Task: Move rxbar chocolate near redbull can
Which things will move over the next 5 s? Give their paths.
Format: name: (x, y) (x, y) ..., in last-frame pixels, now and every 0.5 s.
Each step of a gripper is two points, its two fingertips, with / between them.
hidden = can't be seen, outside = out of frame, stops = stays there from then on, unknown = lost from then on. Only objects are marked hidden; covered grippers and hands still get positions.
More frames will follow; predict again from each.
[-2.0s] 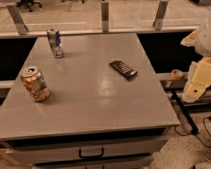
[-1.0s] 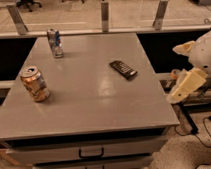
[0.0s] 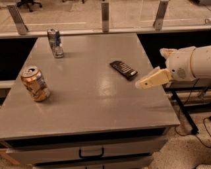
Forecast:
robot gripper: (137, 85)/(161, 51) (136, 85)/(162, 52) (134, 86)/(162, 54) (131, 88)/(157, 57) (128, 85)/(148, 61) (124, 82)/(142, 61) (121, 81)/(137, 61) (122, 78)/(135, 63) (125, 74)/(131, 67) stops

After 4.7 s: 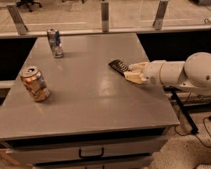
black RXBAR chocolate bar: (122, 69) (122, 69) (122, 69) (123, 69) (124, 70) (123, 70) (120, 70) (116, 69) (110, 62) (95, 60) (83, 59)
robot gripper: (125, 74)/(130, 67) (125, 74)/(130, 67) (124, 75)/(130, 67) (122, 77)/(132, 65) (120, 79)/(133, 64) (121, 78)/(132, 64) (120, 75)/(129, 65) (118, 70)/(123, 63) (111, 61)/(113, 58) (96, 57)/(97, 54) (84, 56)/(86, 53)

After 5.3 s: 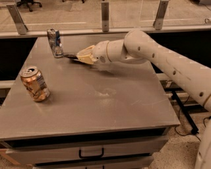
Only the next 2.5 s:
black RXBAR chocolate bar: (76, 58) (73, 58) (72, 60) stops
robot gripper: (77, 56)/(79, 53) (73, 57)/(75, 52) (68, 61)/(75, 50) (72, 68)/(88, 41) (87, 60)/(109, 33) (99, 53)/(125, 26)

